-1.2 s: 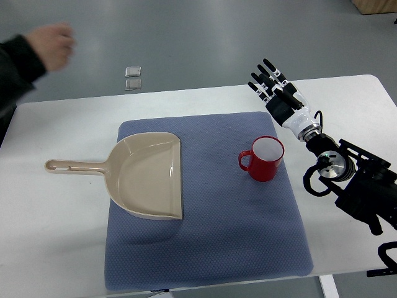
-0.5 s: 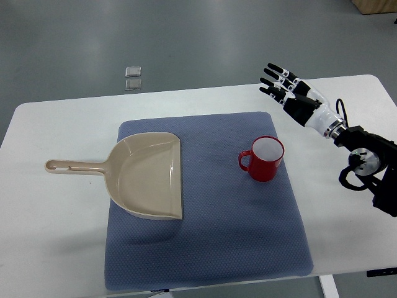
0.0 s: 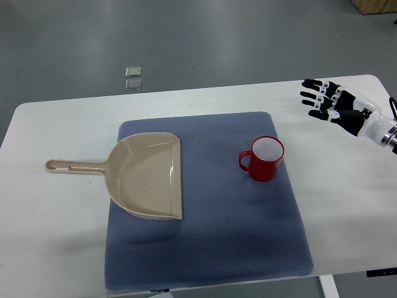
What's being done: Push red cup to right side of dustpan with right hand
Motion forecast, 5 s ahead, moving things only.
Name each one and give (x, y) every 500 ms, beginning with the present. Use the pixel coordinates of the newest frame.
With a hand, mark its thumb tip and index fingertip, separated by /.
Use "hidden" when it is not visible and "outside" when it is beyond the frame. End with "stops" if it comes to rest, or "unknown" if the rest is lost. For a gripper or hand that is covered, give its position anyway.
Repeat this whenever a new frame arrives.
red cup: (264, 159) (262, 160) (261, 161) (259, 161) (254, 162) (242, 163) (223, 166) (212, 170) (200, 174) (194, 178) (196, 179)
right robot hand: (310, 113)/(305, 81) (294, 132)/(288, 100) (278, 150)/(270, 119) (262, 169)/(252, 138) (251, 169)/(245, 138) (237, 170)/(231, 139) (219, 173)/(213, 140) (206, 176)/(199, 142) (193, 179)/(186, 144) (197, 172)/(190, 137) (226, 147)/(217, 112)

